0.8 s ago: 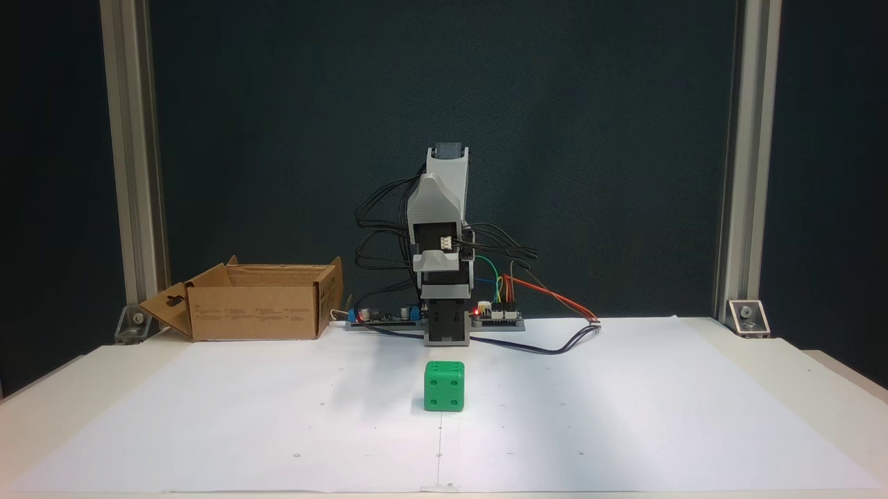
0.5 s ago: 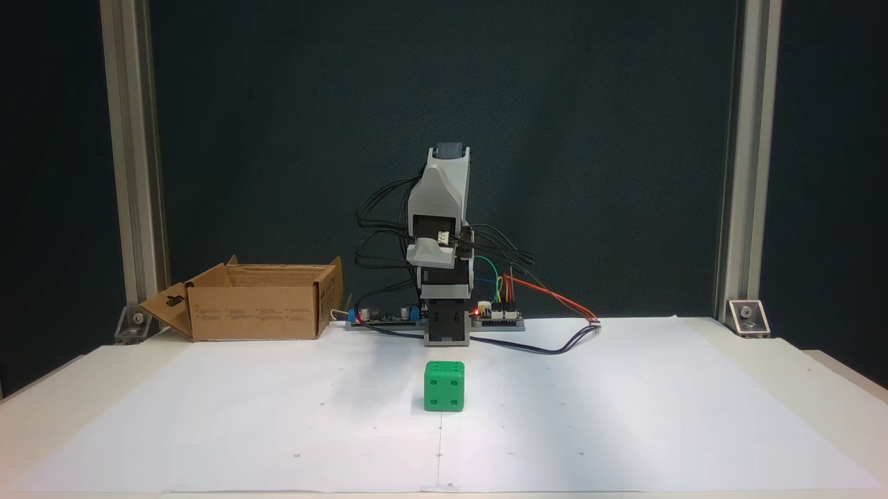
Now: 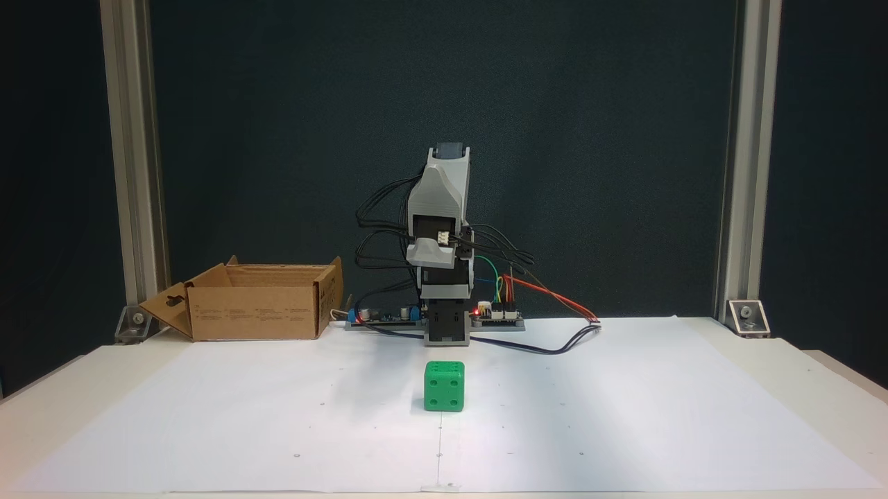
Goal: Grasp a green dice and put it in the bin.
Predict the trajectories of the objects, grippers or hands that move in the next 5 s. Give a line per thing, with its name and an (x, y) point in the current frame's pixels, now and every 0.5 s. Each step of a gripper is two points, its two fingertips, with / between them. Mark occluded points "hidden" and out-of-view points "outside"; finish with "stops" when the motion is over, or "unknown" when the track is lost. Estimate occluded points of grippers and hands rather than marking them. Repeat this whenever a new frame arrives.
gripper: (441, 144)/(434, 193) (442, 144)/(434, 193) (442, 143)/(435, 191) (440, 152)/(433, 207) (434, 88)/(430, 156) (431, 176)/(437, 227) (428, 295)/(438, 302) (426, 320)/(436, 322) (448, 340)/(452, 340) (450, 352)/(453, 351) (450, 380)/(454, 377)

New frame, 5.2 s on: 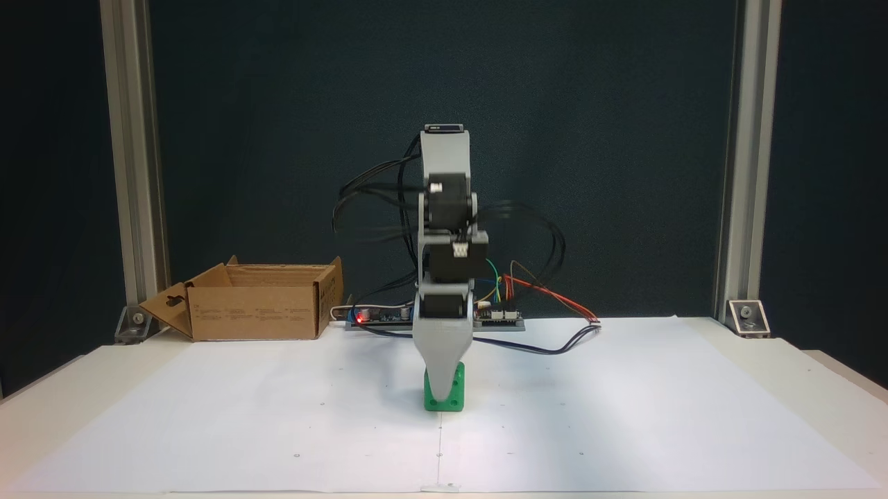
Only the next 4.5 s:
green dice: (444, 387) (444, 387) (443, 362) (417, 263) (319, 230) (283, 255) hidden hidden hidden hidden
gripper: (450, 407)/(454, 398) (451, 423)/(454, 414) (452, 424)/(454, 418) (439, 230)/(442, 249) (251, 175)/(265, 198) (224, 226)/(242, 238) (223, 267)/(250, 278) (174, 187)/(208, 223) (344, 121)/(355, 184) (415, 107)/(412, 175)

